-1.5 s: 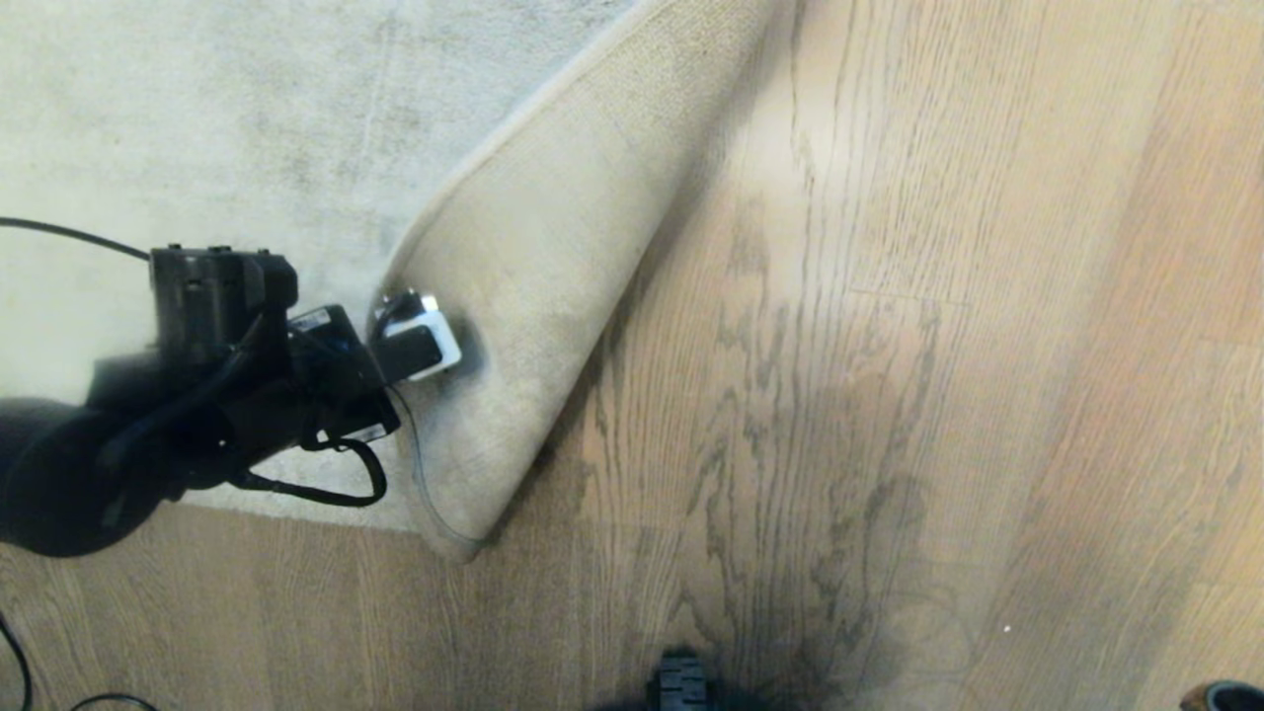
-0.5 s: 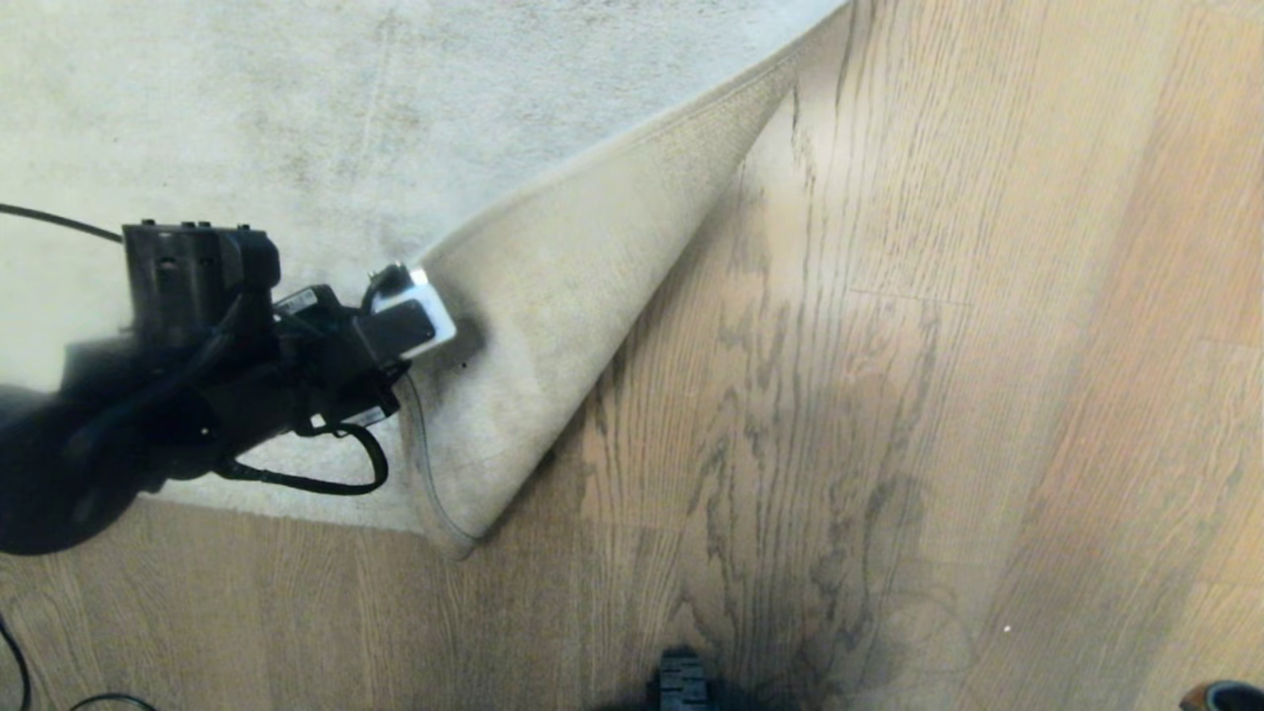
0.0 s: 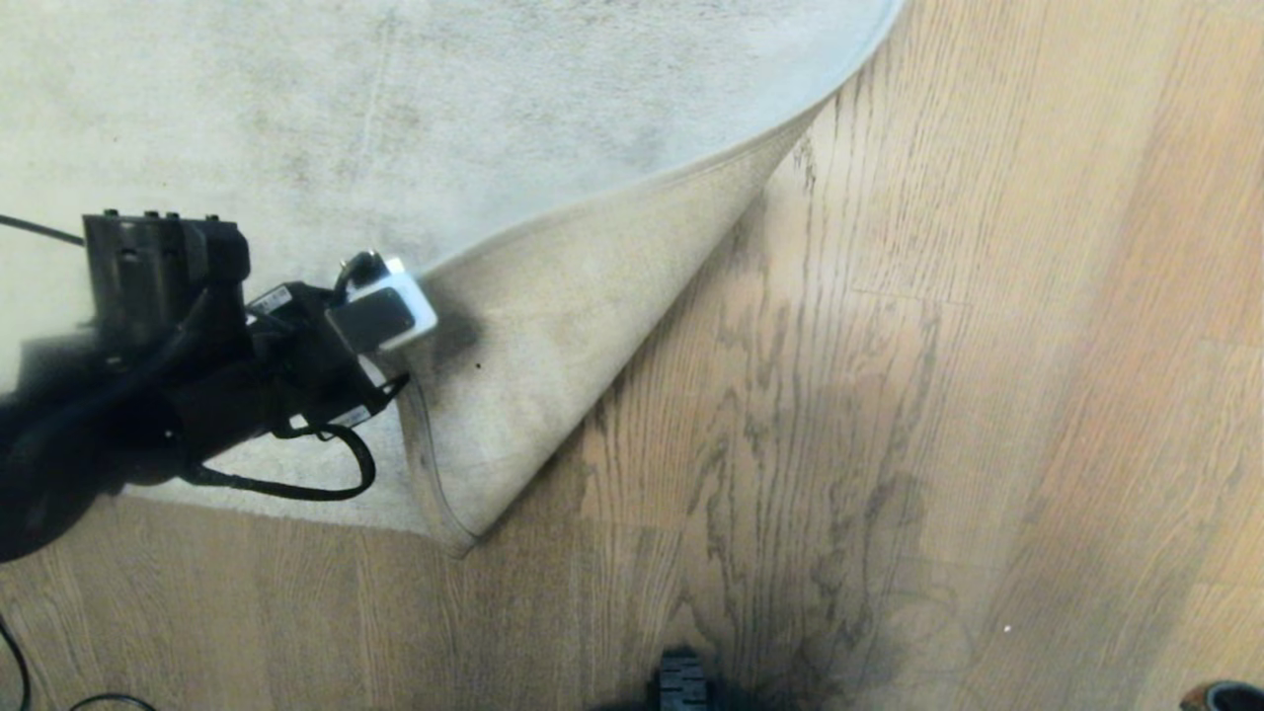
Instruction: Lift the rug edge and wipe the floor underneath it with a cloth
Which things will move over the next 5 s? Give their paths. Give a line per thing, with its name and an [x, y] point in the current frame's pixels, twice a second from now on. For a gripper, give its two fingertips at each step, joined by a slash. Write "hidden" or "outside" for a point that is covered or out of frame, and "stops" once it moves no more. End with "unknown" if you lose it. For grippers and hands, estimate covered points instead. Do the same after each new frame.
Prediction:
light grey rug: [350, 227] [385, 245] [420, 263] stops
robot's left gripper: [366, 311]/[412, 385] [335, 281]/[397, 369] [304, 278]/[376, 374] [290, 303]/[365, 403] [350, 335]/[415, 424] [491, 362]/[500, 371] [616, 387]/[618, 389] [681, 480]/[683, 482] [662, 584]/[664, 586] [649, 593]/[651, 594] [633, 573]/[635, 575]

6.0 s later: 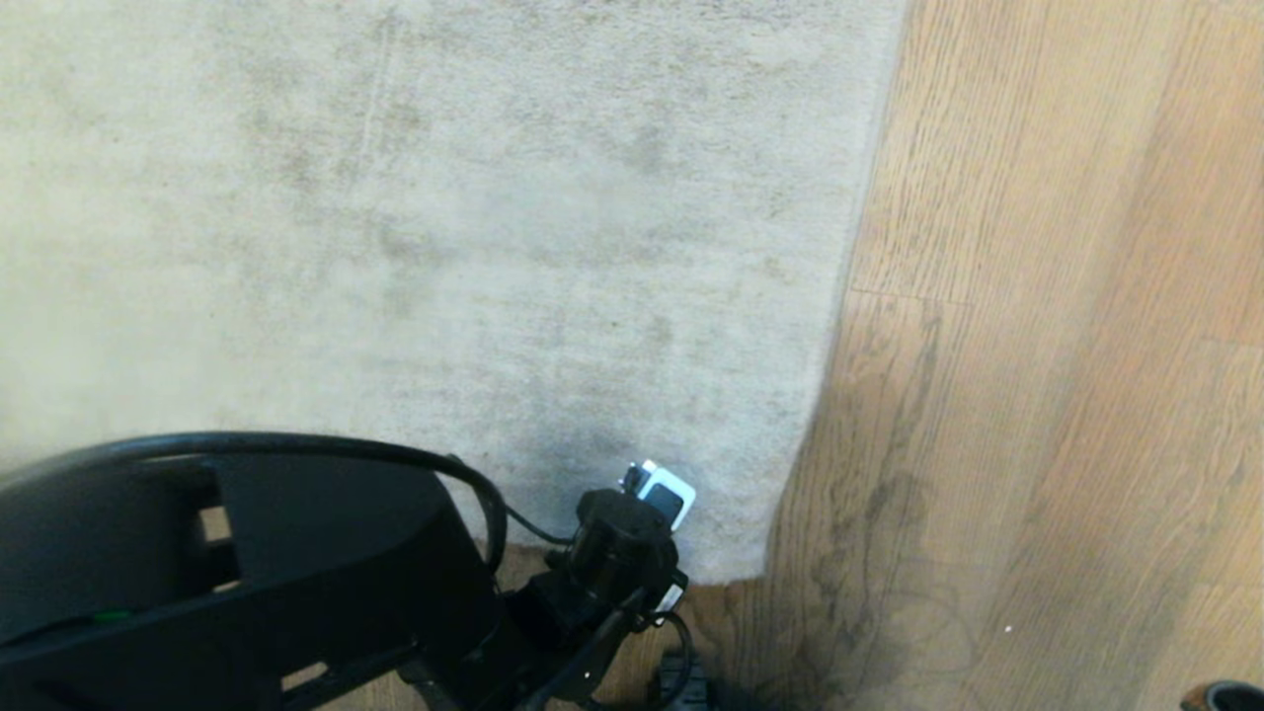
robot's left gripper: [656, 543]/[657, 544] [621, 526]/[623, 528] [540, 487]/[543, 489] [365, 452]/[368, 453] [143, 498]/[147, 499] [88, 616]/[93, 617] outside outside outside stops

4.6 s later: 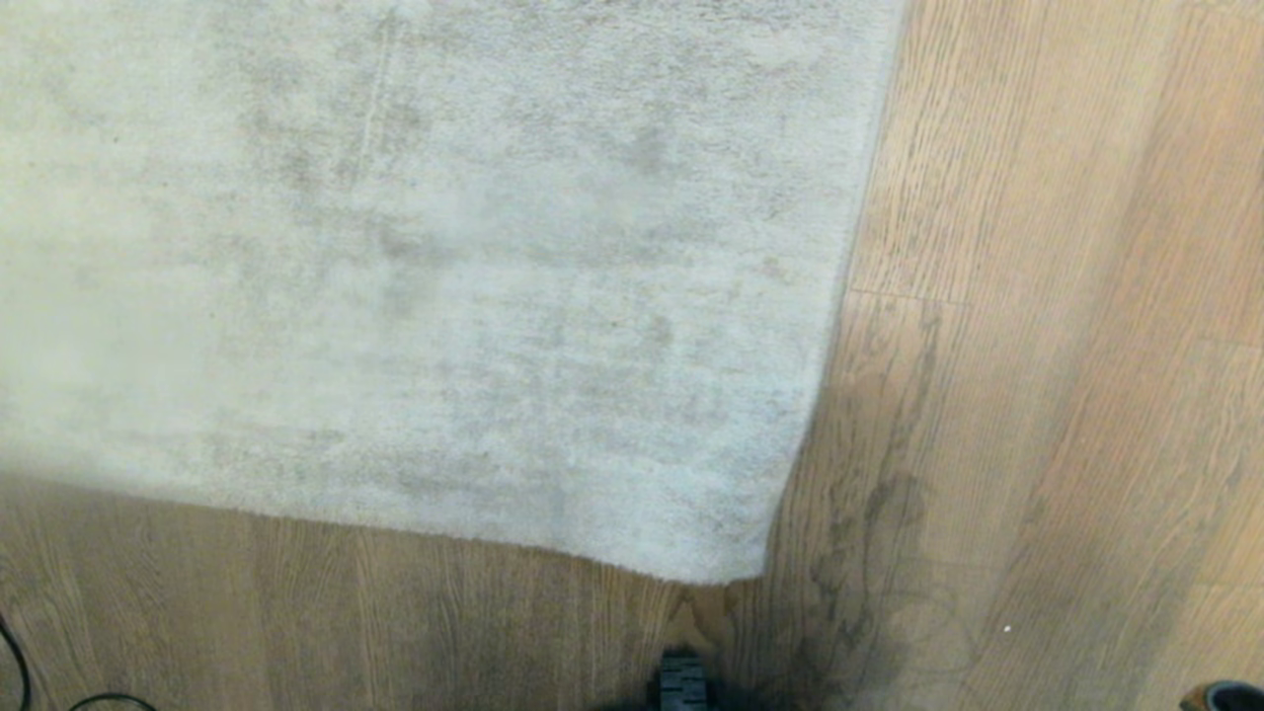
light grey rug: [429, 263] [429, 263] [429, 263] [429, 263] [429, 263] [429, 263] [429, 263] [427, 263] [410, 263] [364, 265] [328, 267]

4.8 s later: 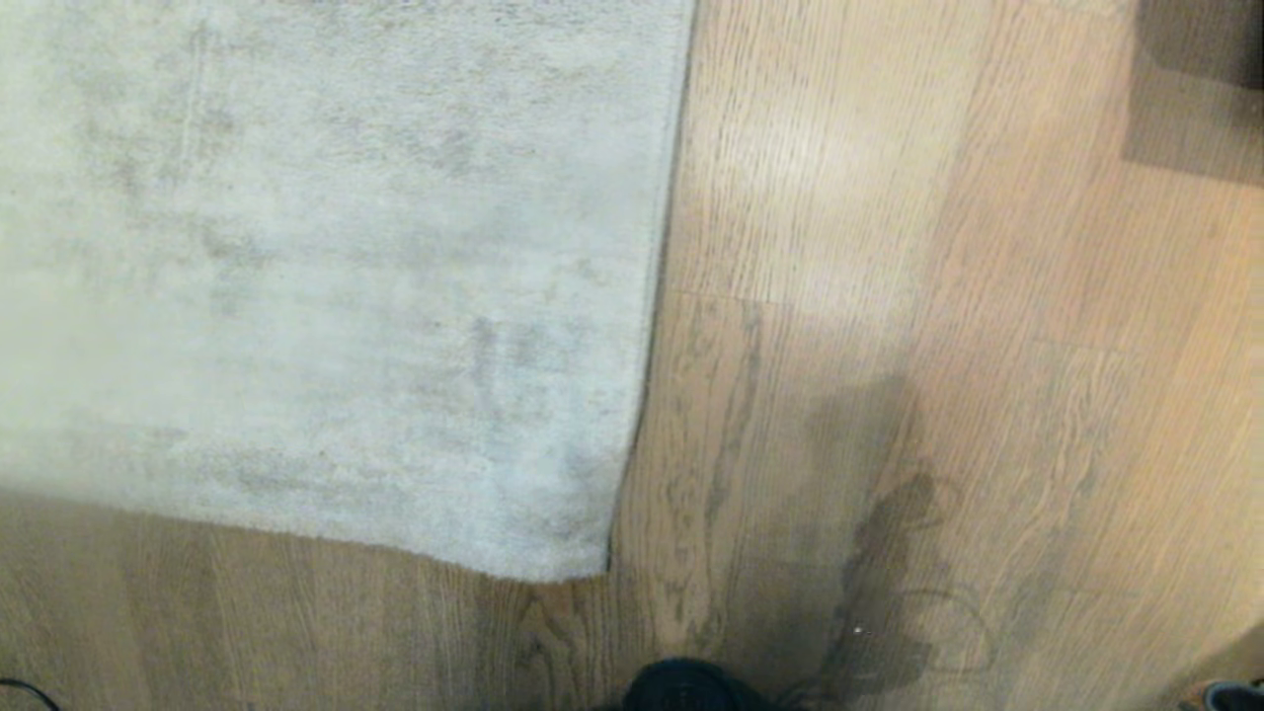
orange and grey cloth: [1232, 699] [1232, 699] [1232, 699] [1232, 699] [1232, 699] [1232, 699] [1232, 697] [1230, 683] [1228, 654] [1227, 513] [1254, 462]

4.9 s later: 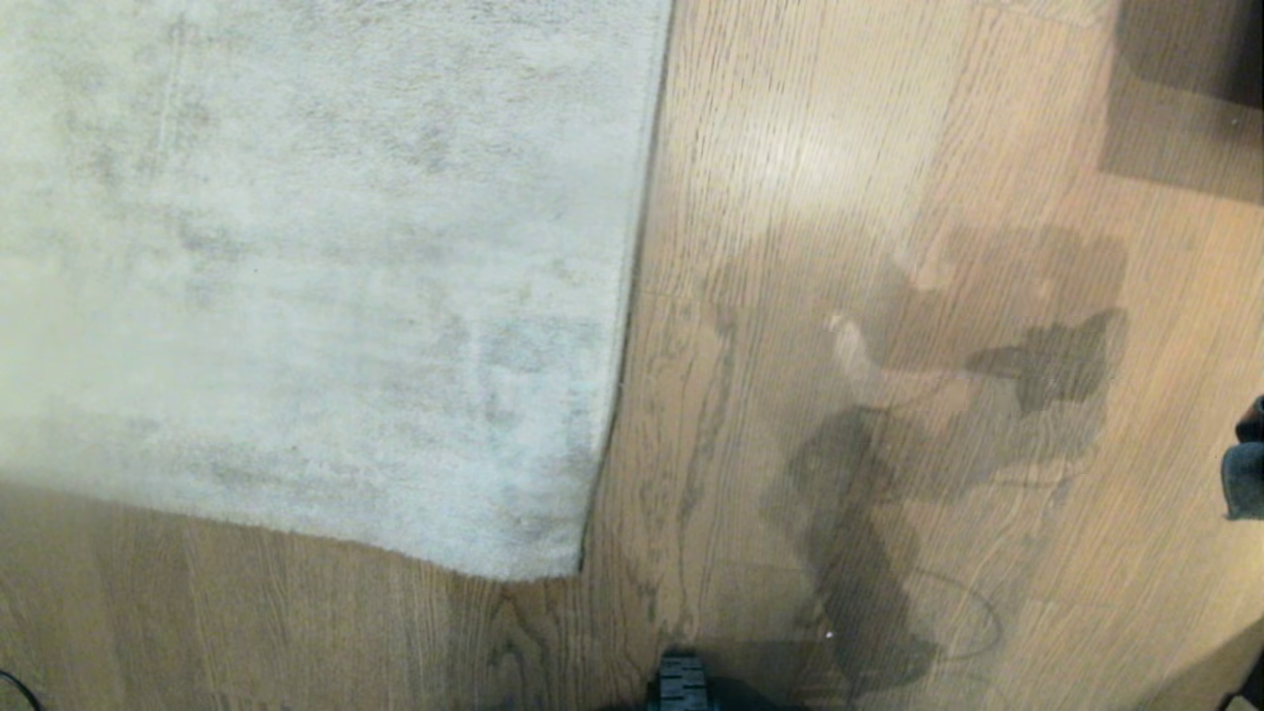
orange and grey cloth: [1254, 462] [1254, 462] [1244, 444] [1234, 428] [1224, 417] [1199, 400] [1188, 393] stops
robot's right gripper: outside outside outside outside [1254, 414]/outside [1229, 412]/outside [1229, 433]/outside [1235, 450]/outside [1222, 464]/outside [1260, 476]/outside outside

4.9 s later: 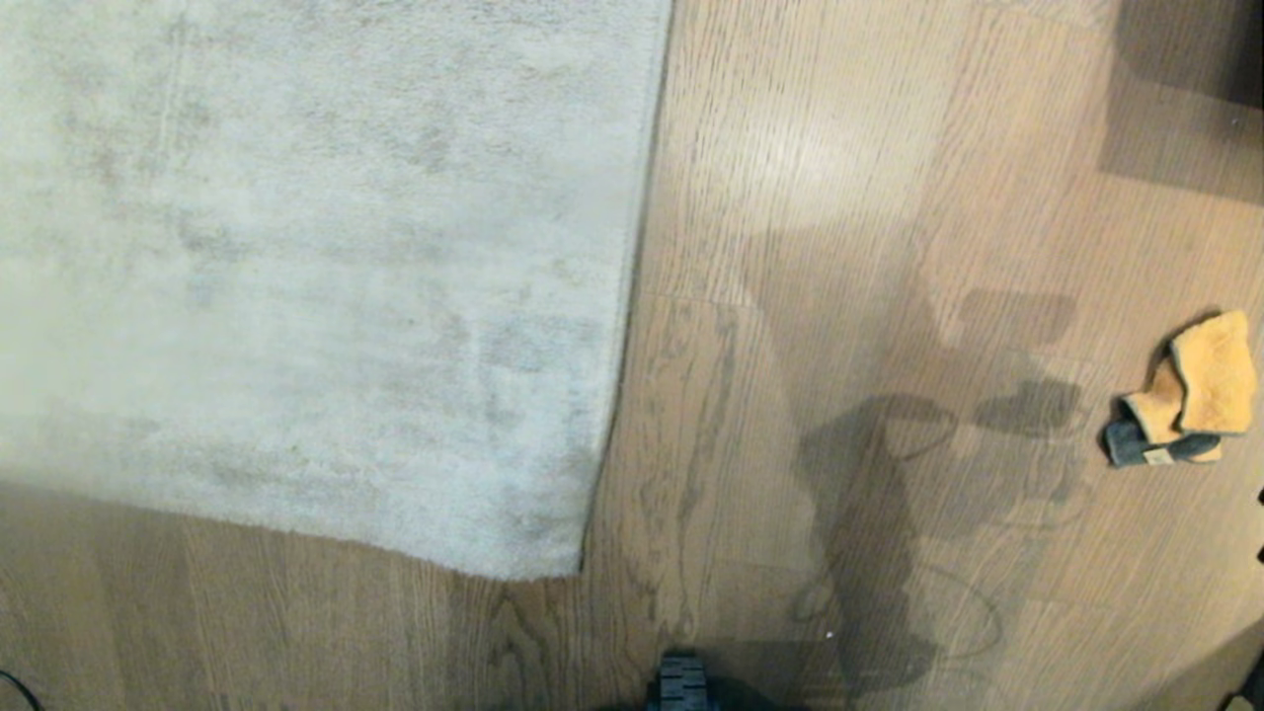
robot's right gripper: outside [1242, 528]/[1245, 529] [1221, 610]/[1223, 610] [1261, 697]/[1262, 696] outside outside stops

